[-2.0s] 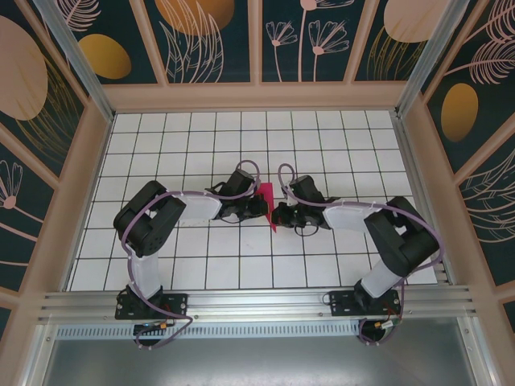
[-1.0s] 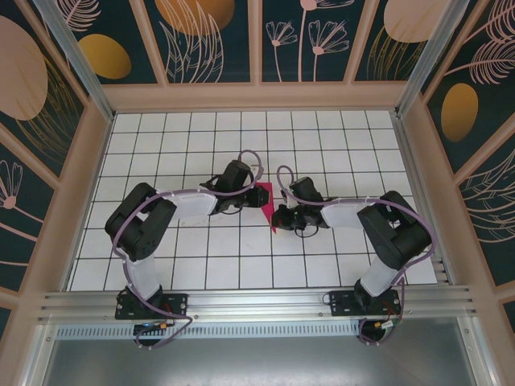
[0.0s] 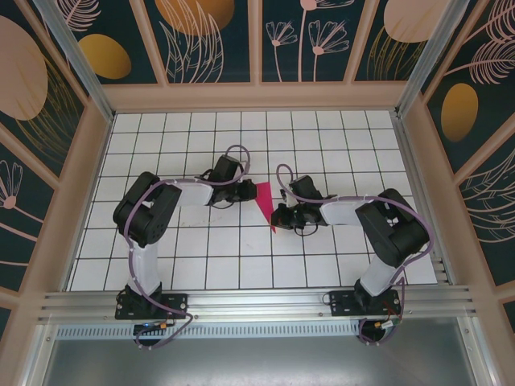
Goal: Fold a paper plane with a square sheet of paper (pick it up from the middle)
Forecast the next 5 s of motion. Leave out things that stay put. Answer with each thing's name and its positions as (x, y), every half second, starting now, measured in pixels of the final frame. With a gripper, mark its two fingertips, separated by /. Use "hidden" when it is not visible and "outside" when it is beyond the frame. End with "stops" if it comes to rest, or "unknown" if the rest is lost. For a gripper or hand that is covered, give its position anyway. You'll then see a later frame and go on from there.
robot's left gripper: (252, 193)/(255, 193) (248, 186)/(250, 185) (234, 177)/(238, 176) (222, 171)/(231, 168) (252, 195)/(268, 192) (252, 196)/(260, 195) (250, 198)/(251, 198) (255, 191)/(256, 191) (254, 201)/(255, 201) (250, 206)/(250, 205) (248, 207)/(249, 206)
robot's right gripper: (272, 224)/(272, 224) (272, 224)/(272, 224) (271, 222)/(272, 223) (275, 179)/(287, 184) (304, 179)/(323, 186) (305, 183)/(324, 191) (302, 184)/(320, 192) (282, 186)/(294, 190) (267, 193)/(275, 196) (260, 195)/(268, 198) (258, 197)/(268, 200)

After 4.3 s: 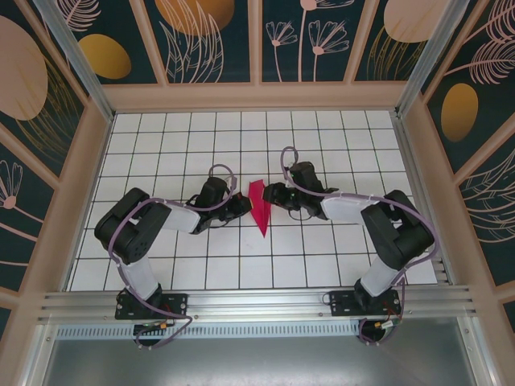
red folded paper: (260, 205) (259, 205) (258, 205) (257, 205) (257, 204) (257, 203) (257, 200) (261, 198) (265, 196) (268, 194) (263, 170)
robot's left gripper: (251, 205)/(252, 205) (249, 207)/(249, 207) (248, 207)/(249, 206) (248, 207)/(249, 206) (248, 207)/(249, 206) (248, 207)/(249, 206) (243, 207)/(247, 205) (216, 203)/(233, 195) (211, 205)/(232, 195) (210, 205)/(232, 194) (201, 203)/(224, 192)
robot's right gripper: (264, 195)/(272, 198) (258, 196)/(266, 199) (255, 201)/(267, 205) (253, 209)/(265, 213) (254, 215)/(266, 218) (260, 215)/(266, 216) (261, 212)/(262, 212) (272, 202)/(272, 202) (264, 204)/(270, 204) (269, 202)/(269, 202) (265, 178)/(265, 178)

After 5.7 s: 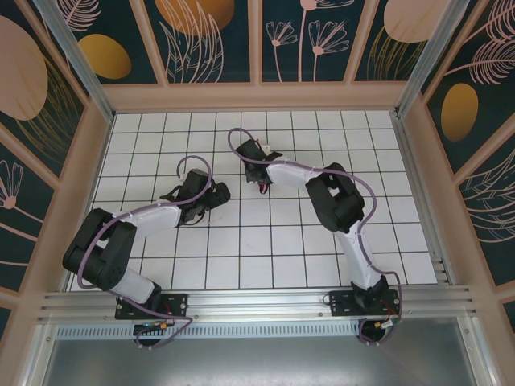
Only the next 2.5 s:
robot's left gripper: (200, 203)/(223, 193) (191, 181)/(215, 170) (131, 174)/(159, 159) (124, 192)/(151, 179) (133, 177)/(161, 170) (137, 176)/(166, 172)
robot's right gripper: (259, 173)/(262, 173) (251, 145)/(271, 148) (342, 144)/(371, 157) (371, 174)/(397, 188) (361, 171)/(388, 180) (353, 171)/(380, 178)

